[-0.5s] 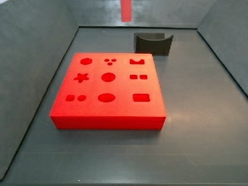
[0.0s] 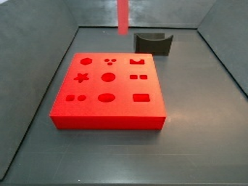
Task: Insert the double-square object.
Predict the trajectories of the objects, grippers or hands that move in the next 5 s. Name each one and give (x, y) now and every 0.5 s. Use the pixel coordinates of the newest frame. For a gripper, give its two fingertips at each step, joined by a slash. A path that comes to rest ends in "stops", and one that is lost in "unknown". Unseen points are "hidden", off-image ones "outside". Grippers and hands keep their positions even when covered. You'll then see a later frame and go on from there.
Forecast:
red double-square peg: (123, 10) (122, 15) (121, 20) (122, 23) (136, 34) (145, 40) (143, 43) (144, 48) (142, 54) (141, 57) (141, 59)
gripper: outside (133, 8)/(114, 6) (129, 15)/(115, 10) (127, 18)/(118, 11) (139, 33)/(134, 26) (149, 39)/(148, 31) (143, 40)/(143, 33) (145, 46)/(144, 38) (144, 52)/(142, 44) (143, 55)/(142, 47) (142, 57)/(141, 49)

